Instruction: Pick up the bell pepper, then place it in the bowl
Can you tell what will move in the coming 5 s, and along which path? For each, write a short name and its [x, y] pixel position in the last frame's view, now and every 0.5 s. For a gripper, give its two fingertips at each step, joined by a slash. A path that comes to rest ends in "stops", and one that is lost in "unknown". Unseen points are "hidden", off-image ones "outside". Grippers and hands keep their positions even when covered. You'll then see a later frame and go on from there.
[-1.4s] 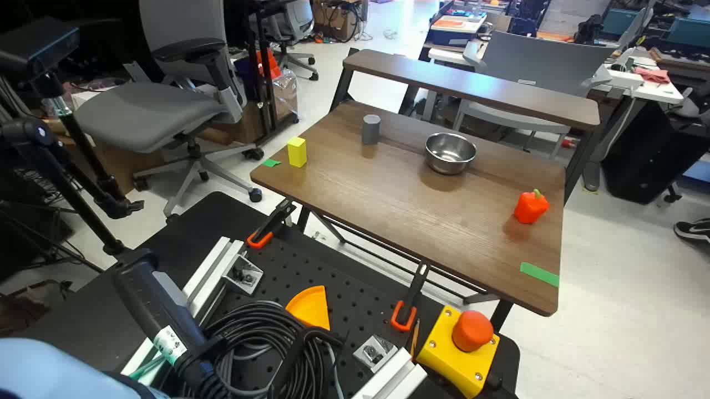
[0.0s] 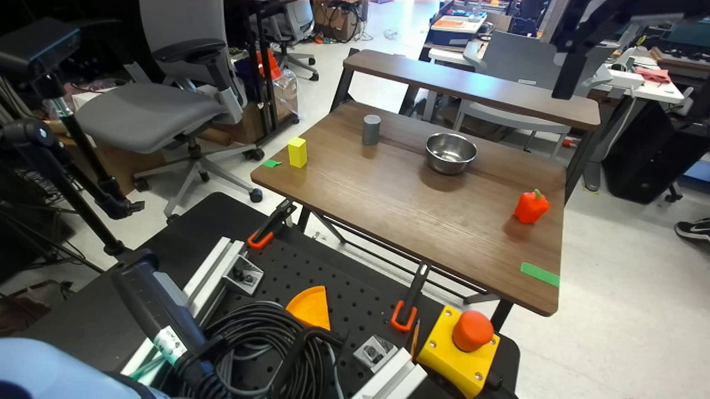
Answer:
red bell pepper: [531, 207] [531, 207] [531, 207] [531, 207] [530, 207] [529, 206] [527, 197] [522, 163] [481, 122] [459, 121] [454, 135]
gripper: [703, 116]/[571, 100] [596, 134]/[540, 113] [577, 150]/[538, 129] [563, 178]/[530, 156] [549, 205]/[515, 184] [550, 211]/[515, 191] [539, 217]/[517, 204] [538, 177]/[518, 166] [490, 127]/[473, 117] [466, 127]/[451, 118] [463, 143]/[449, 134]

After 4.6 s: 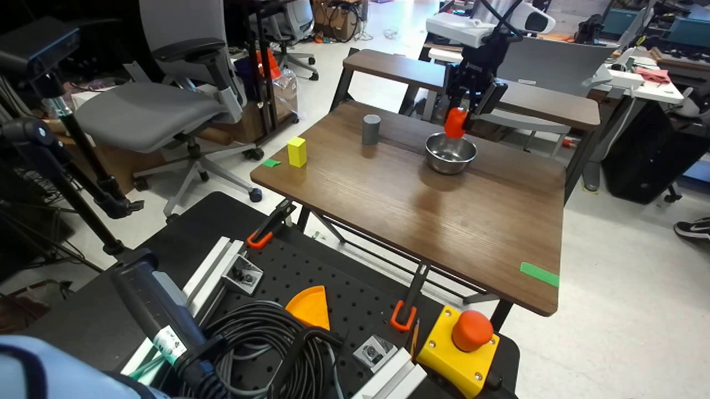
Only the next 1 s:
red bell pepper: [456, 122] [453, 138] [451, 148]
gripper: [465, 130]/[450, 121] [462, 145]/[448, 136] [459, 158]/[446, 149]

